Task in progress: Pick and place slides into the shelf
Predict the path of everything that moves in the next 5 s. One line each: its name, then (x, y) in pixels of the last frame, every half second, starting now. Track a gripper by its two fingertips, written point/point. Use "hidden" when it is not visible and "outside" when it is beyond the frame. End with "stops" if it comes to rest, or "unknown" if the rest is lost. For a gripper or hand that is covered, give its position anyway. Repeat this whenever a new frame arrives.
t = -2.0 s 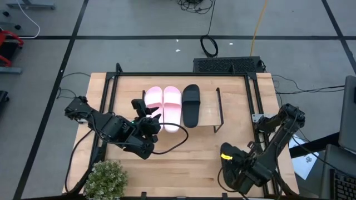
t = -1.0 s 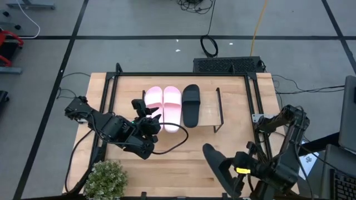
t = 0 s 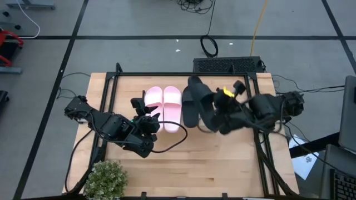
black slide sandal: (204, 104) (216, 89) (218, 83) (218, 85) (215, 91) (212, 98) (210, 99) stops
robot's left gripper: (157, 106)/(159, 113) (153, 102)/(156, 108) (154, 98)/(156, 105) (154, 99)/(156, 106) (154, 98)/(156, 104) stops
robot's right gripper: (212, 92)/(212, 92) (225, 77)/(225, 77) (232, 69)/(232, 69) (225, 76)/(225, 76) (223, 85)/(223, 85) (218, 88)/(218, 88) (216, 90)/(216, 90) (214, 90)/(214, 90) (212, 94)/(212, 94) stops

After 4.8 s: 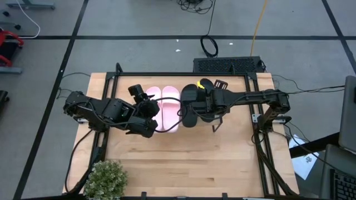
robot's right gripper: (212, 93)/(212, 93) (213, 94)/(213, 94) (214, 93)/(214, 93) (214, 91)/(214, 91) (213, 90)/(213, 90) (211, 89)/(211, 89) (211, 89)/(211, 89) (211, 88)/(211, 88) (212, 85)/(212, 85) (214, 91)/(214, 91) (214, 95)/(214, 95)

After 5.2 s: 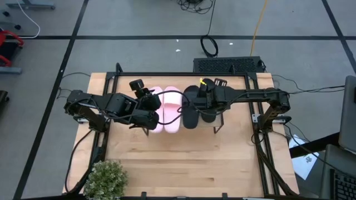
robot's right gripper: (212, 94)/(212, 94) (212, 95)/(212, 95) (212, 94)/(212, 94) (212, 99)/(212, 99) (213, 101)/(213, 100) (216, 105)/(217, 102) (211, 116)/(211, 113) (203, 117)/(203, 114) (200, 114)/(201, 111) (204, 115)/(205, 112) (208, 109)/(208, 107)

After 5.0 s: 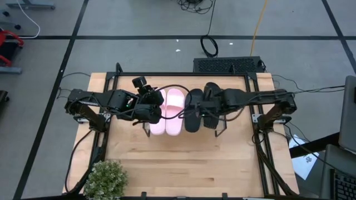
robot's left gripper: (157, 87)/(159, 94) (157, 87)/(159, 94) (157, 87)/(159, 94) (157, 87)/(159, 94) (157, 87)/(159, 94) (157, 87)/(159, 94) (145, 86)/(148, 93) (119, 96)/(121, 103) (125, 115)/(126, 121) (133, 134)/(132, 141) (138, 144)/(136, 151)
robot's right gripper: (208, 109)/(208, 107) (205, 91)/(206, 88) (207, 90)/(207, 87) (206, 92)/(207, 89) (210, 89)/(211, 87) (213, 98)/(214, 96) (229, 108)/(230, 106) (250, 108)/(250, 105) (245, 133)/(243, 130) (249, 140)/(246, 137) (259, 154)/(256, 152)

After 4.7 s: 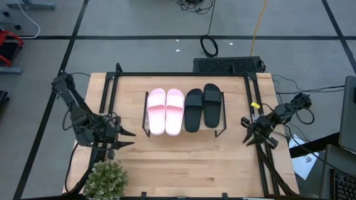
robot's left gripper: (136, 137)/(134, 143) (139, 146)/(136, 152) (138, 147)/(135, 153) (138, 147)/(135, 153) (139, 142)/(137, 148) stops
robot's right gripper: (247, 145)/(245, 143) (256, 155)/(253, 154) (257, 159)/(254, 158) (249, 156)/(246, 154) (231, 144)/(230, 141) stops

